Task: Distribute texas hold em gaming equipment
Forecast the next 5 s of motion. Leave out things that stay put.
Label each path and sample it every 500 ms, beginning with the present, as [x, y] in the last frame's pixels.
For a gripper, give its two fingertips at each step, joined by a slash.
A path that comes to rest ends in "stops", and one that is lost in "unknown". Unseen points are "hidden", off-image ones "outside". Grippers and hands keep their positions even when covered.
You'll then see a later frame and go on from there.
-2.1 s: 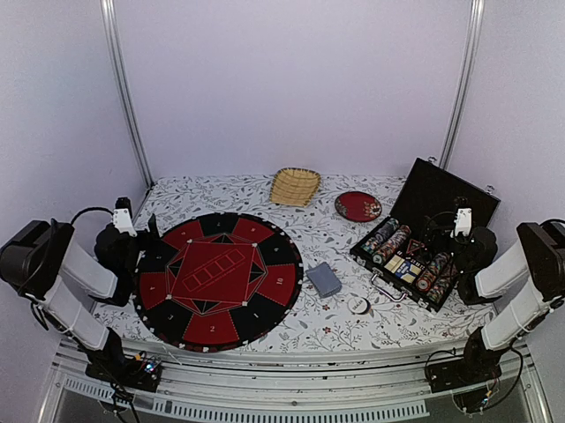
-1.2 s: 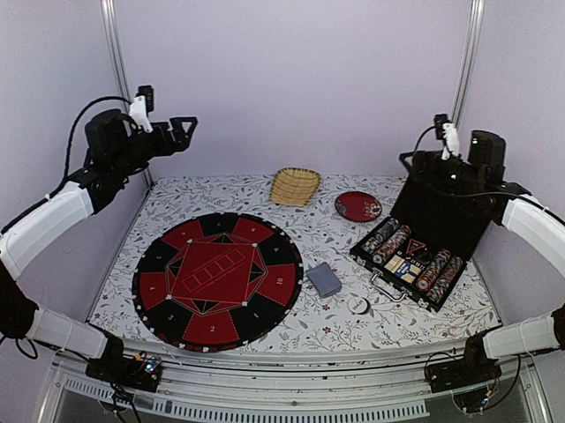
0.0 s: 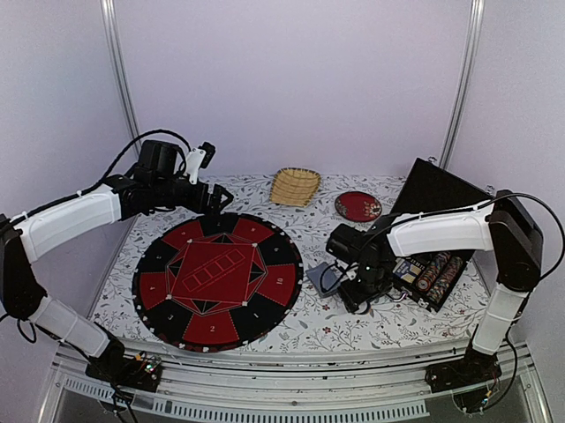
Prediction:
white dealer button: [358, 305] [358, 305] [358, 305] hidden hidden hidden hidden hidden [221, 222] stops
left gripper: [233, 197]/[218, 186] [233, 197]/[218, 186] [234, 197]/[218, 186] [241, 202]/[226, 192] [263, 216]/[256, 211] [272, 224]/[267, 219] [273, 227]/[269, 223] [256, 227]/[252, 222] [233, 226]/[229, 220] [219, 220]/[213, 210] [217, 204]/[207, 189]
right gripper: [351, 312]/[369, 305] [353, 313]/[369, 305] [352, 306]/[365, 301] [331, 272]/[341, 277] [275, 246]/[280, 255] [264, 242]/[268, 250] [263, 240]/[267, 248] [278, 236]/[286, 248] [298, 230]/[310, 248] [308, 228]/[322, 249] [311, 227]/[325, 248]

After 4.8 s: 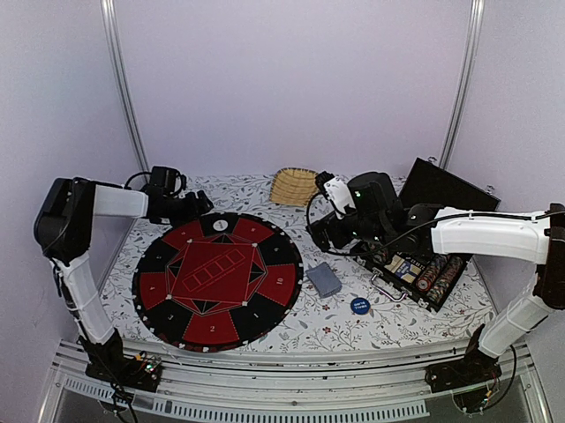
left gripper: [213, 206]/[202, 191] [228, 198]/[219, 184] [227, 201]/[218, 187] [229, 202]/[220, 188] [230, 203]/[220, 189] [229, 203]/[220, 189] [229, 203]/[219, 189] [228, 203]/[218, 189] [224, 203]/[215, 189] [221, 202]/[212, 188] [218, 201]/[209, 188]
right gripper: [309, 229]/[323, 250] [315, 222]/[329, 243] [318, 222]/[334, 242] [341, 262]/[353, 281] [351, 303]/[366, 304] [351, 313]/[367, 306] [339, 290]/[352, 287] [326, 267]/[337, 268] [288, 245]/[296, 250] [279, 269]/[289, 273] [270, 293]/[282, 296]

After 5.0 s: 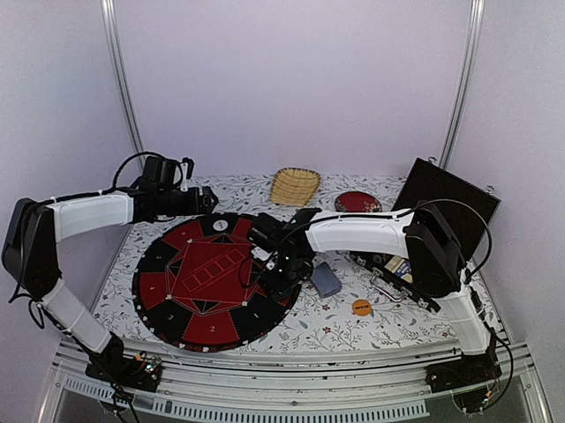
orange big blind button: [361, 308] [361, 308] [361, 308] [361, 308] [361, 308] [362, 308] [364, 308] hidden [290, 236] [281, 231] [274, 231]
left gripper: [218, 201]/[208, 188] [217, 200]/[207, 187] [217, 199]/[207, 186] [217, 199]/[207, 186] [217, 199]/[207, 186] [217, 199]/[207, 186] [229, 204]/[216, 190] [255, 215]/[238, 202] [278, 232]/[271, 225] [280, 233]/[275, 227] [274, 233]/[271, 229]
right gripper: [269, 295]/[282, 298] [266, 273]/[281, 281] [331, 282]/[342, 298] [344, 300]/[359, 302] [355, 315]/[372, 306] [356, 314]/[372, 306] [344, 301]/[357, 299] [315, 273]/[325, 279] [285, 241]/[291, 248] [272, 241]/[278, 248] [270, 242]/[277, 248]

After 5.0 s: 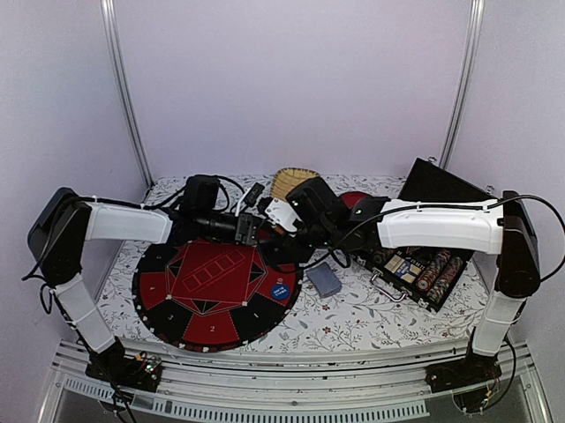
orange big blind button: [278, 230] [181, 247] [149, 270] [138, 279] stops
left gripper: [278, 233]/[275, 228] [181, 252]/[177, 247] [151, 273]/[147, 268] [147, 260]/[142, 253] [158, 228]/[149, 218] [169, 195]/[157, 182] [256, 233]/[260, 216] [255, 243]/[260, 226] stops
right gripper: [269, 241]/[275, 248] [293, 243]/[310, 262] [302, 250]/[319, 266] [307, 256]/[323, 271] [310, 262]/[325, 275] [313, 268]/[327, 279] [338, 240]/[347, 257] [359, 230]/[371, 239] [360, 240]/[373, 248] [366, 234]/[376, 240] [364, 235]/[375, 241]

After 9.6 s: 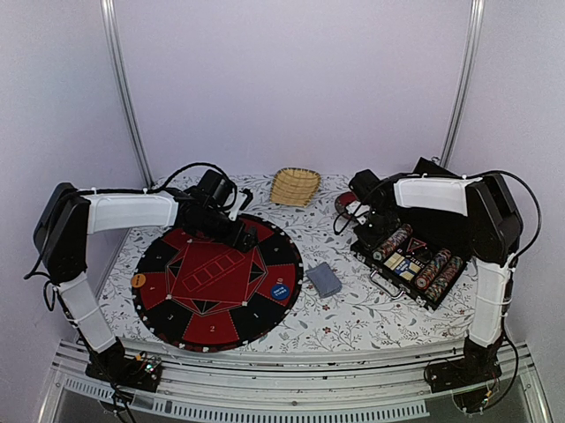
small stack of dark poker chips: hidden hidden hidden hidden [367, 205] [321, 215] hidden hidden hidden hidden hidden
left gripper: [254, 247]/[259, 232] [254, 247]/[258, 232] [254, 247]/[258, 232] [254, 247]/[258, 232] [247, 240]/[260, 223] [272, 254]/[292, 236] [282, 260]/[303, 244] [280, 257]/[298, 244] [280, 255]/[293, 244] [265, 256]/[276, 248] [226, 264]/[235, 259]
right gripper: [359, 240]/[370, 246] [360, 240]/[371, 246] [361, 240]/[372, 246] [362, 241]/[373, 246] [362, 215]/[372, 221] [316, 213]/[323, 220] [289, 225]/[296, 232] [287, 227]/[294, 237] [288, 226]/[294, 238] [296, 220]/[303, 235] [321, 212]/[327, 222]

